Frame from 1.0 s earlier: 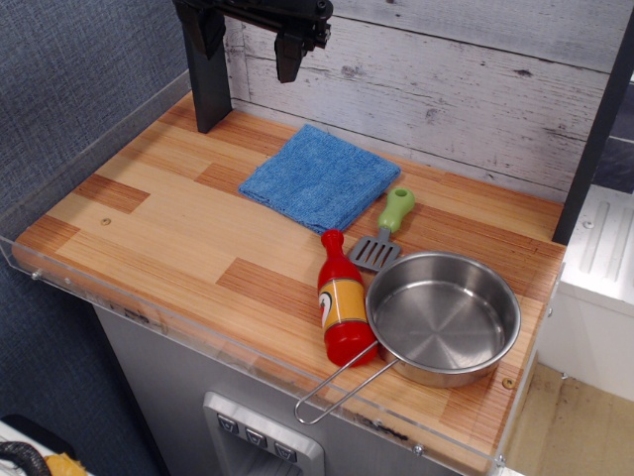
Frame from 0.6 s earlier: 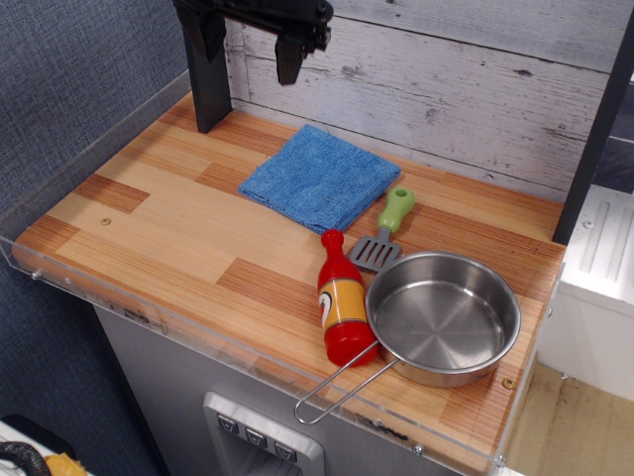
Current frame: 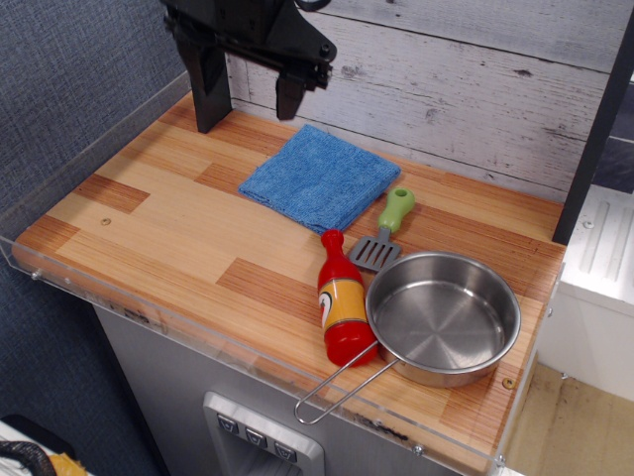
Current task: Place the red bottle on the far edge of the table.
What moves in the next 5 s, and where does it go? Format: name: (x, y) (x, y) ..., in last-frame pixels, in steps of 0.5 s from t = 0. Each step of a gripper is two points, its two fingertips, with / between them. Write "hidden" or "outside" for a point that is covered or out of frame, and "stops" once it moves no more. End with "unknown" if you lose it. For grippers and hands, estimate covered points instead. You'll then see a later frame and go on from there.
red bottle with yellow label: (344, 302) (344, 302) (344, 302) (344, 302) (344, 302) (313, 300) (303, 266) (221, 172) (112, 120) (68, 138) (103, 159)
black robot gripper: (206, 94)/(285, 119) (242, 170)/(327, 175) (281, 238)/(359, 237) (290, 259)/(361, 259) (297, 265)/(355, 270) (304, 257)/(337, 263) (306, 217)/(340, 228) (248, 130)/(271, 142) (142, 80)/(166, 94) (100, 105)/(120, 120) (140, 129)/(157, 144)

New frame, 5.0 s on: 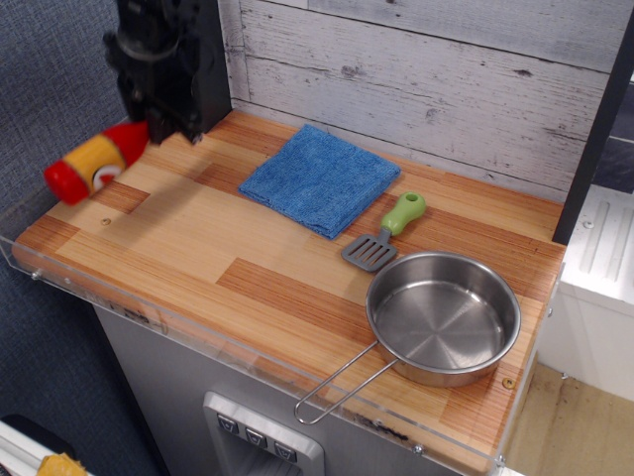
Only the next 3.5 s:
red bottle with yellow label: (103, 159) (116, 170) (126, 198) (128, 203) (128, 204) (145, 220) (171, 243) (188, 257)
black robot gripper: (140, 129)/(157, 144) (155, 141)/(172, 156) (165, 171)/(181, 186) (164, 169)/(188, 196) (157, 163)/(197, 206) (159, 106)/(197, 153) (164, 78)/(201, 129) (164, 78)/(201, 129)

